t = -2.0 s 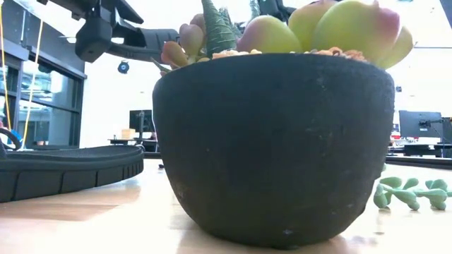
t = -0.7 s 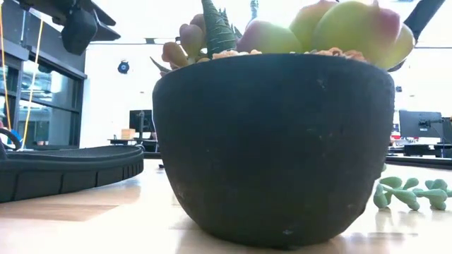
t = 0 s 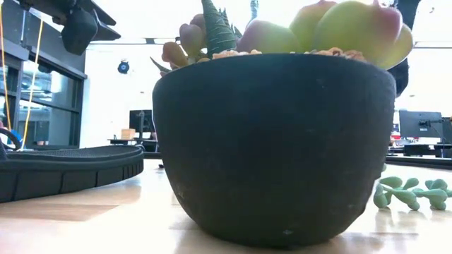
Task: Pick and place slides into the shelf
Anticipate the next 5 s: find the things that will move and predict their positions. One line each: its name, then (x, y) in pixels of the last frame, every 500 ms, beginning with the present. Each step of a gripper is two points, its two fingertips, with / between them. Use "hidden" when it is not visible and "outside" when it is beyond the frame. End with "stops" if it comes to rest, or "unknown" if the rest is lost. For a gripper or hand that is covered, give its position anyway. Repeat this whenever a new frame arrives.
robot's left gripper: (115, 24)/(120, 38) (115, 24)/(120, 38) (115, 25)/(120, 38) (116, 25)/(121, 38) (116, 25)/(121, 38) (117, 27)/(122, 39) (117, 27)/(122, 40) (121, 32)/(124, 44) (133, 29)/(123, 32) (121, 3)/outside outside
robot's right gripper: (272, 100)/(273, 103) (270, 118)/(271, 121) (260, 124)/(261, 127) (264, 129)/(265, 132) (264, 130)/(270, 139) (259, 125)/(268, 138) (279, 124)/(288, 138) (293, 100)/(298, 116) (298, 51)/(295, 71) (300, 47)/(297, 67) (300, 45)/(296, 66)

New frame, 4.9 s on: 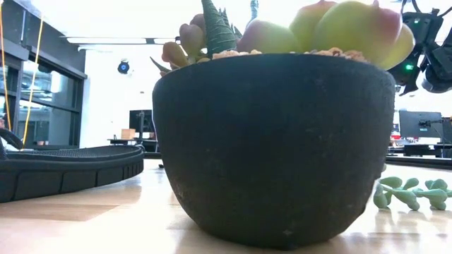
black slide sandal: (25, 166) (25, 166) (25, 166) (25, 166) (25, 166) (33, 163) (42, 160) (51, 157) (54, 157) (59, 155) (61, 152)
robot's left gripper: outside outside outside outside outside outside outside outside outside outside (12, 115)/outside
robot's right gripper: (300, 46)/(297, 67) (301, 38)/(294, 60) (301, 34)/(294, 58) (300, 37)/(293, 60) (300, 37)/(293, 60) (299, 39)/(293, 62) (298, 42)/(293, 65) stops

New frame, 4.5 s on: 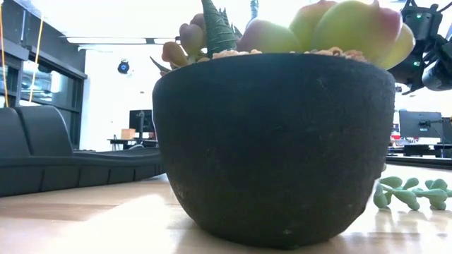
black slide sandal: (59, 155) (61, 152) (62, 148) (55, 135) (51, 123) (51, 109) (56, 83) (73, 48) (122, 15) (173, 0) (218, 0)
robot's left gripper: outside (12, 115)/outside outside outside outside (3, 38)/(3, 39) (22, 2)/(22, 2) outside outside outside outside
robot's right gripper: (298, 43)/(292, 66) (298, 44)/(292, 66) (298, 44)/(292, 66) (298, 44)/(292, 66) (298, 43)/(292, 66) (289, 32)/(281, 57) (286, 38)/(280, 63) (285, 43)/(279, 67) (284, 43)/(279, 66) (283, 18)/(270, 37) (274, 14)/(263, 25)

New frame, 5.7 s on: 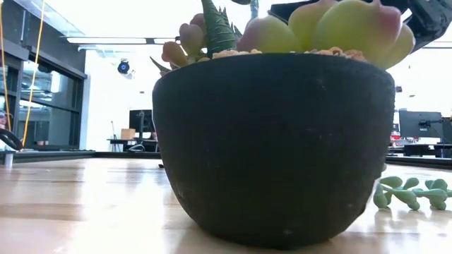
black slide sandal: (240, 0) (246, 0) hidden hidden hidden (245, 9) (222, 32) (234, 64) hidden hidden hidden
robot's right gripper: (267, 14)/(261, 18) outside outside outside outside (252, 21)/(251, 21) (257, 44)/(257, 44) (261, 64)/(260, 63) (265, 80)/(264, 79) (270, 90)/(268, 87) (271, 91)/(270, 90)

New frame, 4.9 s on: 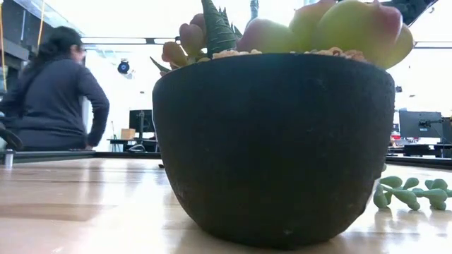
robot's right gripper: (271, 91)/(270, 90) (272, 98)/(270, 96) (270, 101)/(268, 99) (265, 116)/(263, 114) (269, 119)/(268, 117) (275, 128)/(271, 124) (281, 135)/(274, 131) (293, 128)/(284, 130) (290, 113)/(281, 117) (278, 83)/(272, 92) (290, 28)/(281, 44)

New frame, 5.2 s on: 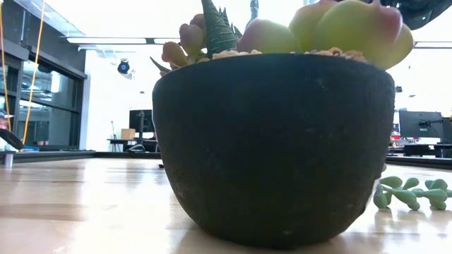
robot's left gripper: outside outside outside outside outside outside outside outside (196, 12)/(195, 2) (195, 16)/(197, 5) (193, 22)/(196, 13)
robot's right gripper: (293, 21)/(283, 39) (294, 34)/(288, 56) (295, 24)/(286, 45) (294, 12)/(282, 33) (280, 15)/(268, 36) (278, 11)/(266, 32) (278, 14)/(266, 35) (285, 6)/(270, 28) (279, 5)/(265, 26) (256, 19)/(251, 37) (253, 8)/(248, 27)

